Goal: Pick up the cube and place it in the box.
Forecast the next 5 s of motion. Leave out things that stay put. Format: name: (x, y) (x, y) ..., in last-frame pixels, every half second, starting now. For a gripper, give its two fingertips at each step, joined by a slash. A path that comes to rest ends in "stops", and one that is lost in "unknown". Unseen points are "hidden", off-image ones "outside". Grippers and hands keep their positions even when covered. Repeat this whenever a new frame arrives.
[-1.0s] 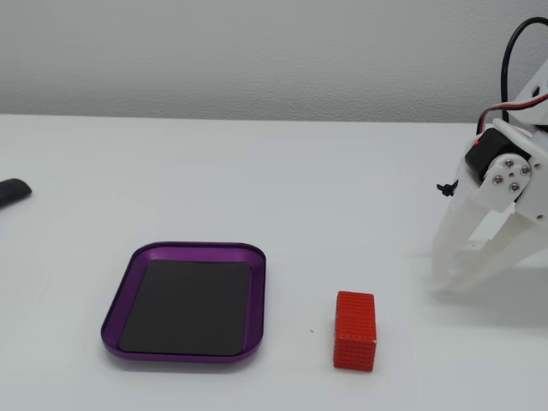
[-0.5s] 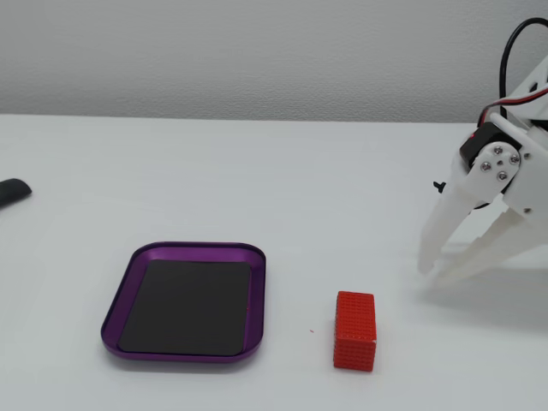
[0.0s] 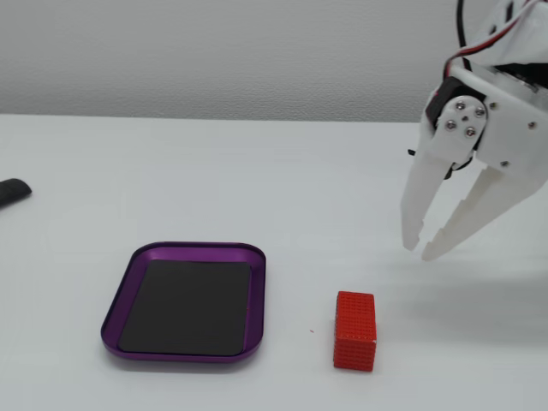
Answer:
red block: (355, 331) (355, 331) (355, 331) (349, 316) (323, 242) (297, 168) (267, 152) (233, 220) (189, 275) (155, 295) (155, 295)
white robot gripper: (410, 248)/(426, 259) (375, 274)/(423, 290) (340, 300)/(421, 322) (308, 305)/(409, 333) (287, 231)/(360, 265) (267, 156)/(311, 196) (241, 141)/(271, 181) (207, 214)/(244, 246) (172, 238)/(221, 274) (196, 158)/(252, 216) (294, 118)/(341, 179)

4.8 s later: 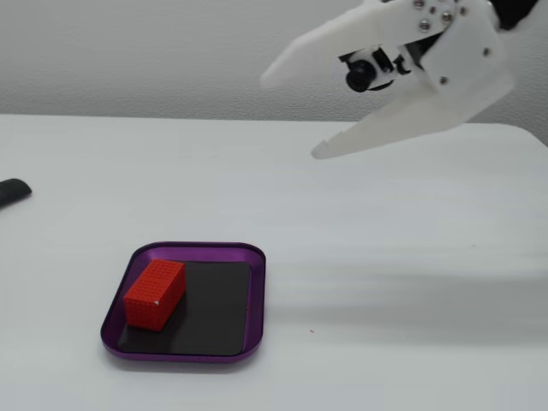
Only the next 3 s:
white robot gripper: (264, 82)/(314, 154) (339, 172)/(381, 217) (414, 261)/(449, 281) (436, 273)/(448, 283) stops

